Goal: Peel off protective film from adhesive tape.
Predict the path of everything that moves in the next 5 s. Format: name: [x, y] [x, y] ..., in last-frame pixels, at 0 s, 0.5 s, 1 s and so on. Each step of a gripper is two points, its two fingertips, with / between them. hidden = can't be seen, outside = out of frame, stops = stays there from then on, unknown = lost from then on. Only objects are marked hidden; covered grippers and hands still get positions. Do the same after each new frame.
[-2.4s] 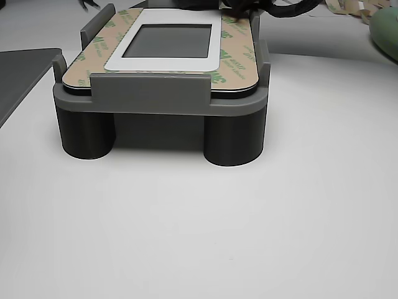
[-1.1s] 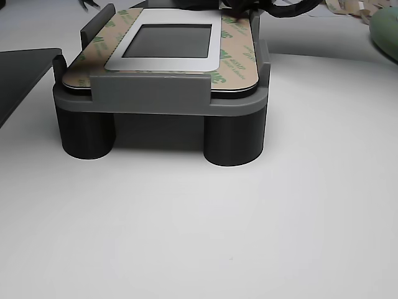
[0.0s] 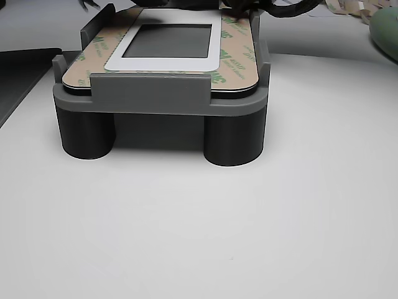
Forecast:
left gripper: [146, 7]/[158, 6] [143, 12]/[157, 11] [142, 15]/[157, 15] [143, 14]/[158, 14] [144, 13]/[159, 13] [144, 14]/[158, 14] [142, 18]/[156, 17] [140, 16]/[154, 16] [142, 13]/[156, 13] [148, 10]/[162, 11] [144, 10]/[158, 11]

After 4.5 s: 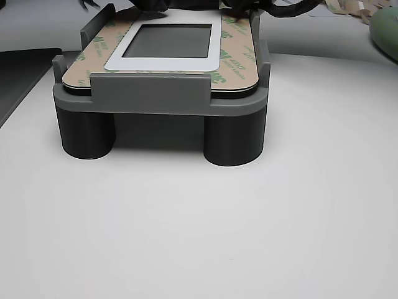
left gripper: [148, 10]/[162, 11] [144, 10]/[158, 11] [140, 10]/[154, 11] [138, 11]/[151, 12] [142, 14]/[156, 14] [146, 17]/[160, 17] [142, 15]/[156, 15] [138, 14]/[152, 14] [134, 12]/[148, 12] stops

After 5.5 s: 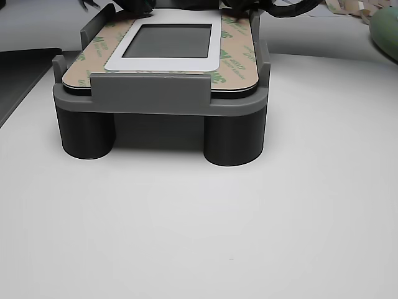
left gripper: [134, 13]/[147, 13] [132, 15]/[145, 15] [129, 16]/[143, 16] [131, 17]/[145, 17] [132, 19]/[146, 18] [133, 20]/[148, 20] [135, 22]/[149, 20] outside outside outside outside

